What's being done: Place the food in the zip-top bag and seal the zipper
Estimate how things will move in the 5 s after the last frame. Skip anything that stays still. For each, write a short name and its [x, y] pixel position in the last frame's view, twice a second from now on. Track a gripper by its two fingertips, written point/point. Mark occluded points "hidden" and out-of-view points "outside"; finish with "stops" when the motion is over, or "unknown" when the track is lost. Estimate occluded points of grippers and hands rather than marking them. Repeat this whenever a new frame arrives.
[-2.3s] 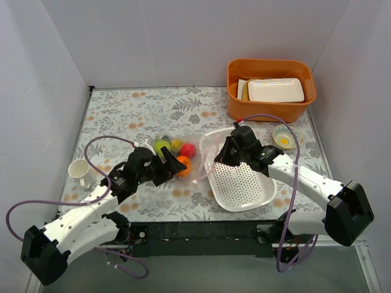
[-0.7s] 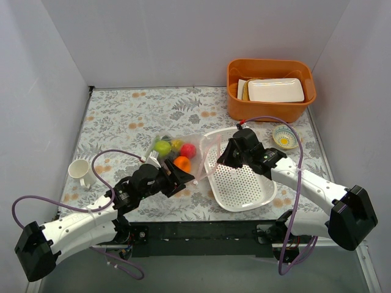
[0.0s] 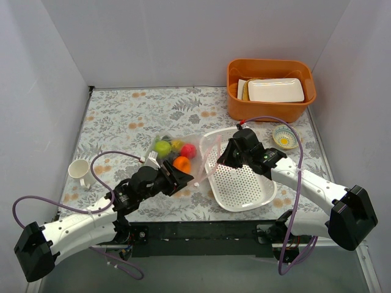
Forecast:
robot's left gripper: [187, 183]/[192, 177] [186, 187]/[193, 180] [189, 183]/[193, 179] [191, 180]/[191, 180] stops
robot's right gripper: [218, 161]/[218, 161] [218, 161]/[218, 161] [218, 161]/[218, 161] [219, 162]/[219, 162] [218, 162]/[223, 164] [195, 185]/[200, 187] [194, 183]/[199, 184] [195, 183]/[196, 183] stops

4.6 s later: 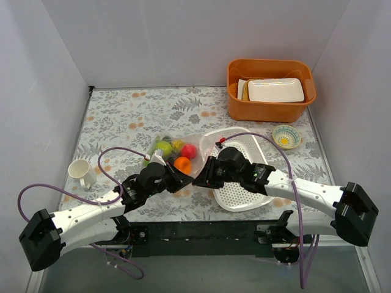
robot's left gripper: [193, 179]/[194, 179] [193, 179]/[194, 179] [192, 180]/[193, 180] [192, 184]/[194, 182] [192, 185]/[196, 181] [195, 181]/[197, 179] [196, 180]/[196, 180] [195, 182]/[195, 181] [194, 183]/[195, 183] [191, 185]/[191, 185] [189, 187]/[189, 186]
robot's right gripper: [193, 182]/[196, 183] [193, 183]/[195, 183] [195, 183]/[196, 183] [196, 183]/[197, 184] [197, 182]/[198, 183] [197, 183]/[197, 183] [197, 182]/[198, 183] [199, 178]/[200, 178] [201, 175]/[202, 176] [203, 174]/[204, 174] [205, 171]/[206, 172]

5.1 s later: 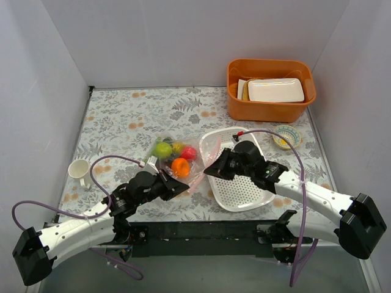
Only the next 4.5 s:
robot's left gripper: [188, 187]/[189, 187] [186, 189]/[186, 189] [184, 191]/[185, 191] [183, 192]/[183, 191] [182, 193]/[182, 192] [182, 193]/[182, 193] [181, 193]/[182, 193] [176, 193]/[188, 181] [172, 163]/[192, 153] [162, 124]/[185, 119]
robot's right gripper: [206, 170]/[206, 171] [208, 168]/[209, 168] [210, 167]/[210, 168] [213, 162]/[214, 162] [217, 156]/[218, 156] [222, 152]/[223, 153] [224, 150]/[225, 151] [227, 141]/[236, 146] [246, 143]/[263, 148] [256, 143]/[275, 149]

